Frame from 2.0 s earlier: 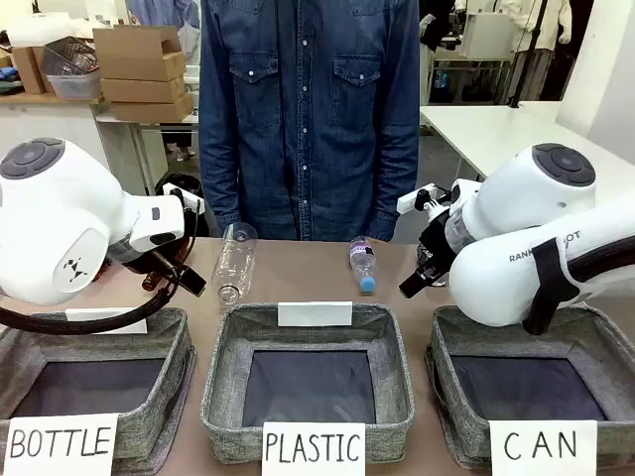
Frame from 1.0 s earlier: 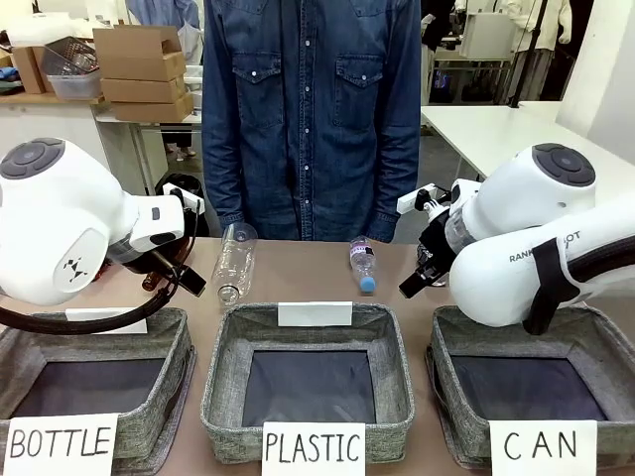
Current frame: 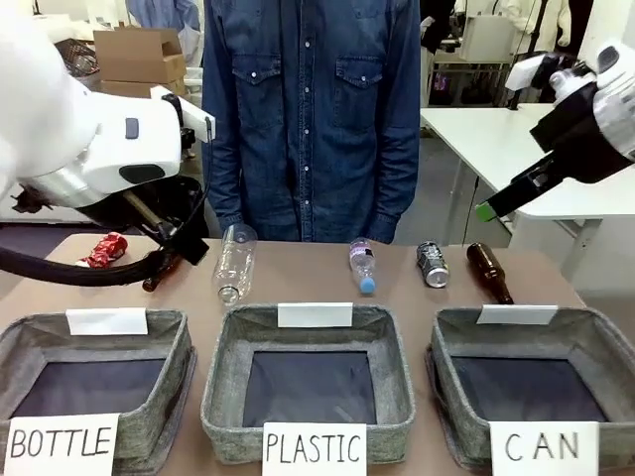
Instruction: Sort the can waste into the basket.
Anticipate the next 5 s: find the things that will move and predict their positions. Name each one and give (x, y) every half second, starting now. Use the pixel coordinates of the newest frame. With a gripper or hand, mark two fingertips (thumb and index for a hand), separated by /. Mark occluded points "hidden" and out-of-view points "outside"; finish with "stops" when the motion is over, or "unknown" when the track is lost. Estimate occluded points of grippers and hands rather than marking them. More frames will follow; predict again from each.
large clear plastic bottle: (234, 263) (234, 263) (234, 263) (234, 263) (234, 263) (235, 262) (252, 217) (278, 143) (304, 69) (304, 281) (308, 370)
hand on the left: outside outside outside outside (264, 244)/(242, 255) (262, 246)/(240, 255) (261, 204)/(247, 215) (262, 132)/(259, 147) (263, 59)/(272, 79) (314, 259)/(321, 280) (316, 324)/(314, 342)
robot's left gripper: (196, 257)/(150, 220) (172, 225)/(140, 211) outside outside outside outside (5, 222)/outside (15, 204)/outside (28, 199)/outside (67, 221)/(30, 218) (94, 254)/(64, 251)
robot's right gripper: (522, 185)/(485, 208) (539, 204)/(522, 198) (618, 166)/outside (589, 183)/(616, 121) (605, 176)/outside (604, 178)/outside stops

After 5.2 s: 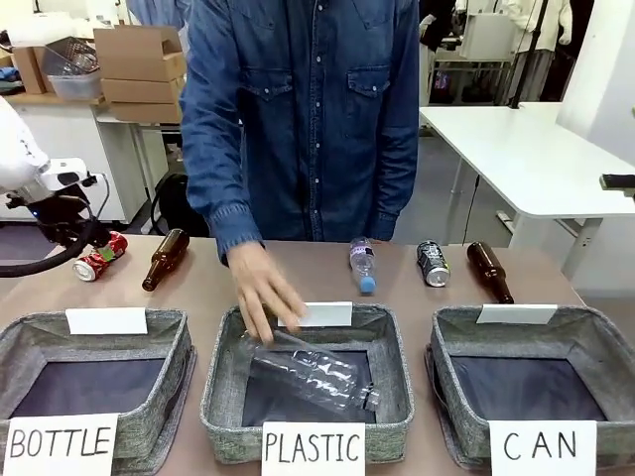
crushed red can: (101, 256) (101, 256) (102, 256) (106, 255) (82, 235) (47, 238) (38, 286) (42, 316) (226, 351) (396, 349) (522, 329)
brown glass bottle: (489, 272) (489, 272) (489, 272) (489, 272) (489, 272) (489, 272) (490, 265) (491, 257) (356, 109) (307, 46) (313, 43)
hand on the left: (304, 314)/(296, 329) (258, 212)/(245, 215) (254, 238)/(245, 248) outside outside outside (260, 243)/(251, 254) (259, 242)/(250, 254) outside outside (301, 53)/(320, 75)
hand on the right: outside outside outside (363, 240)/(372, 251) (367, 240)/(375, 251) (381, 224)/(383, 232) (428, 225)/(440, 231) (475, 247)/(504, 254) (365, 113)/(362, 117) (326, 57)/(312, 59) (332, 57)/(319, 60)
robot's left gripper: (106, 258)/(77, 255) (111, 268)/(84, 261) (109, 265)/(102, 263) (114, 262)/(103, 259) (102, 250)/(90, 248) (61, 239)/(55, 236) (50, 350)/(70, 334) (29, 340)/(48, 326) (190, 358)/(208, 339) (381, 366)/(398, 349) (522, 344)/(534, 329)
robot's right gripper: (604, 180)/outside (604, 180)/outside (604, 180)/outside (604, 180)/outside (604, 180)/outside (604, 180)/outside (604, 180)/outside (604, 180)/outside (627, 185)/outside outside outside

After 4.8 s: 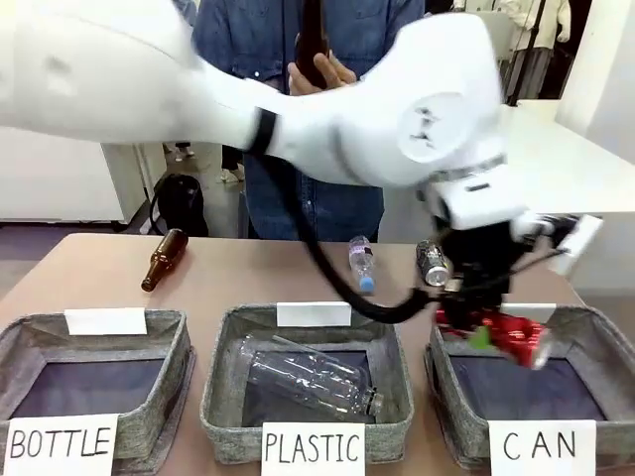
crushed red can: (493, 333) (536, 322) (523, 343) (502, 384) stops
brown glass bottle: (313, 42) (308, 36) (278, 26) (207, 109) (113, 307) (73, 387) (68, 387) stops
hand on the left: outside (298, 42)/(316, 57) (283, 36)/(283, 39) (227, 122)/(201, 133) (133, 307)/(94, 333) (138, 310)/(106, 337) (210, 192)/(196, 211) (231, 196)/(222, 210) (239, 230)/(231, 241) (243, 242)/(235, 253) (252, 241)/(243, 252)
hand on the right: (330, 54)/(317, 57) (334, 104)/(325, 109) (354, 200)/(353, 209) (376, 241)/(383, 252) (373, 239)/(379, 249) outside outside outside (355, 246)/(364, 256) (361, 240)/(369, 251) (359, 245)/(368, 255)
robot's left gripper: (484, 346)/(499, 332) (532, 332)/(541, 318) (530, 336)/(547, 307) (528, 336)/(547, 304) (510, 335)/(528, 306) (467, 311)/(477, 282) (449, 294)/(458, 265) (399, 265)/(400, 237) (259, 200)/(248, 179) (91, 225)/(109, 210) (76, 231)/(100, 218)
robot's right gripper: outside outside outside outside outside outside outside outside (589, 235)/(602, 174) (510, 199)/(533, 124) (501, 204)/(520, 130)

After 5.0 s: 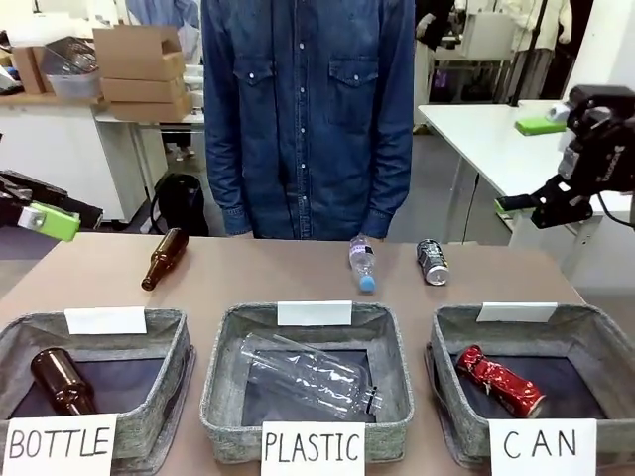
small plastic bottle with blue cap: (363, 264) (363, 264) (363, 264) (353, 201) (336, 96) (316, 75) (297, 194) (276, 344) (284, 410) (296, 414) (296, 414)
hand on the right: (359, 245)/(368, 255) (361, 214)/(369, 230) (356, 241)/(373, 252) (352, 203)/(360, 212) (350, 96)/(336, 109) (331, 69)/(313, 86) (296, 179)/(296, 208) (270, 316)/(254, 351) (267, 338)/(247, 372) (293, 243)/(288, 270) (345, 238)/(355, 246)
robot's right gripper: (501, 204)/(520, 130) (502, 203)/(522, 128) (502, 203)/(522, 128) (498, 210)/(472, 172) (547, 213)/(506, 196) (496, 220)/(457, 214) (458, 240)/(422, 239) (448, 261)/(414, 259) (440, 264)/(417, 262) (436, 269)/(421, 268) (440, 268)/(425, 266)

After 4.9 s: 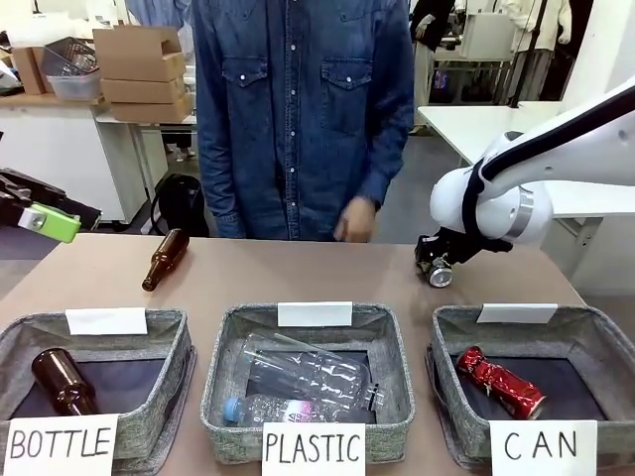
black soda can: (435, 265) (470, 252) (533, 269) (546, 298) (549, 330) (553, 371) (564, 400) (557, 396) stops
brown glass bottle: (166, 259) (166, 259) (166, 259) (166, 259) (167, 260) (213, 233) (288, 140) (303, 69) (284, 130) (181, 274) (109, 355)
hand on the left: outside outside outside outside (196, 230)/(171, 239) (224, 225)/(203, 242) (282, 129)/(284, 149) (282, 72)/(303, 73) (272, 113)/(273, 126) (192, 253)/(194, 270) (149, 339)/(140, 368)
hand on the right: (337, 237)/(348, 244) (359, 240)/(366, 249) (355, 240)/(363, 250) (359, 242)/(367, 252) (364, 243)/(372, 253) (370, 244)/(378, 254) (371, 244)/(379, 254) (371, 245)/(379, 255) (370, 245)/(378, 255) (370, 243)/(378, 253) (366, 240)/(374, 250)
robot's left gripper: (76, 233)/(98, 220) (76, 233)/(98, 220) (75, 233)/(98, 219) (76, 233)/(98, 219) (75, 233)/(98, 219) (75, 233)/(98, 219) (75, 233)/(98, 219) (75, 233)/(98, 219) (75, 233)/(98, 219) outside/(10, 209) outside
robot's right gripper: (438, 270)/(424, 268) (459, 236)/(446, 233) (538, 284)/(540, 292) (543, 312)/(561, 329) (544, 304)/(571, 330) (537, 291)/(572, 325) (512, 254)/(529, 243) (495, 225)/(489, 175) (498, 231)/(496, 188) stops

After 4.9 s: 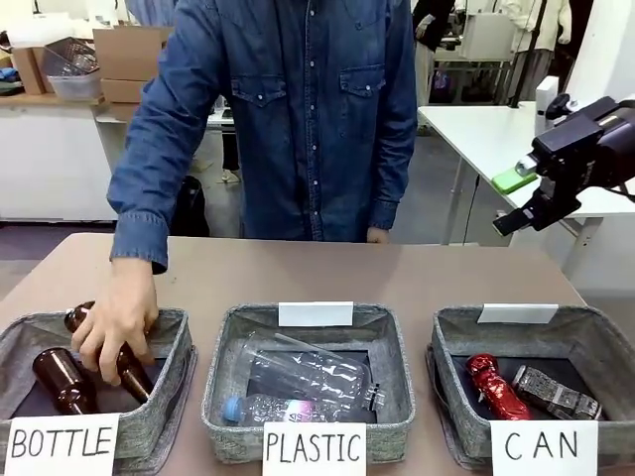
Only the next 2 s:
brown glass bottle: (67, 387) (60, 391) stops
brown glass bottle: (109, 351) (109, 373) (101, 378) stops
hand on the left: (149, 331)/(149, 361) (148, 372)/(106, 398) (243, 203)/(230, 212) (244, 240)/(236, 251) (238, 242)/(231, 252)
hand on the right: (367, 240)/(375, 250) (362, 239)/(369, 249) (360, 247)/(368, 256) (351, 242)/(359, 252) (353, 241)/(361, 252)
robot's left gripper: outside outside outside (78, 190)/(83, 208) (117, 198)/(120, 215)

